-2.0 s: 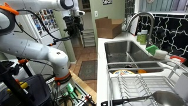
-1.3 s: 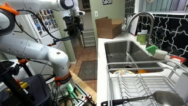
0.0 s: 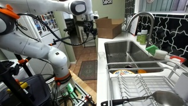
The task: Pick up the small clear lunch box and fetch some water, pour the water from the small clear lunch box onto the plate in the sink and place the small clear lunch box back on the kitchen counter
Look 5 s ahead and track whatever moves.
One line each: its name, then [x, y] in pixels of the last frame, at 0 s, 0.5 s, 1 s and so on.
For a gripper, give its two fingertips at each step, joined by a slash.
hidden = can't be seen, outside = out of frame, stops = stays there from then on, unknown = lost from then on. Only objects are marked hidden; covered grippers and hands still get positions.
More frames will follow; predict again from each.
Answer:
small clear lunch box: [101, 55] [101, 55] [101, 55] [101, 55] [101, 55] [102, 56] [102, 55] [104, 52] [104, 51] [112, 49] [122, 49]
gripper: [95, 39]/[88, 37] [100, 46]/[93, 45] [105, 51]/[98, 49] [107, 54]/[100, 52] [107, 56]/[101, 54] [106, 57]/[102, 55] [105, 56]/[104, 56] [107, 53]/[106, 52] [108, 50]/[107, 50] [116, 48]/[115, 48] [125, 49]/[124, 49]

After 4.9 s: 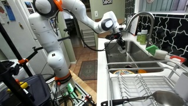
small clear lunch box: [122, 49] [125, 48] [126, 48] [127, 48] [127, 47] [127, 47] [127, 47] [127, 47] [126, 48] [126, 51] [127, 55]
gripper: [124, 49]/[124, 49] [127, 48]/[127, 48] [128, 48]/[128, 47] [129, 47]/[129, 47] [129, 47]/[129, 47] [129, 47]/[129, 47] [128, 47]/[128, 46] [128, 47]/[128, 47] [128, 47]/[128, 47] [128, 51]/[127, 50] [130, 55]/[129, 55]

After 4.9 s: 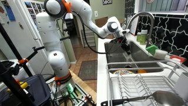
small clear lunch box: [127, 55] [127, 57] [129, 57] [135, 54] [135, 54] [135, 54] [136, 50] [136, 47] [134, 47] [132, 50] [129, 51]
gripper: [130, 54]/[129, 54] [130, 58]/[129, 58] [132, 56]/[131, 56] [137, 50]/[137, 51] [137, 51]/[136, 51] [136, 50]/[135, 51] [136, 45]/[136, 46] [135, 40]/[135, 41] [134, 43]/[134, 44] [134, 45]/[134, 46] [133, 47]/[132, 48]

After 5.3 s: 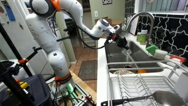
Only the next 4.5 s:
small clear lunch box: [126, 52] [118, 50] [108, 50] [103, 52] [103, 53] [102, 54] stops
gripper: [129, 49]/[128, 49] [121, 48]/[120, 49] [112, 50]/[111, 50] [106, 53]/[105, 52] [106, 53]/[105, 53] [105, 54]/[104, 54] [106, 54]/[103, 53] [110, 50]/[103, 48] [117, 43]/[111, 42] [120, 41]/[117, 41]

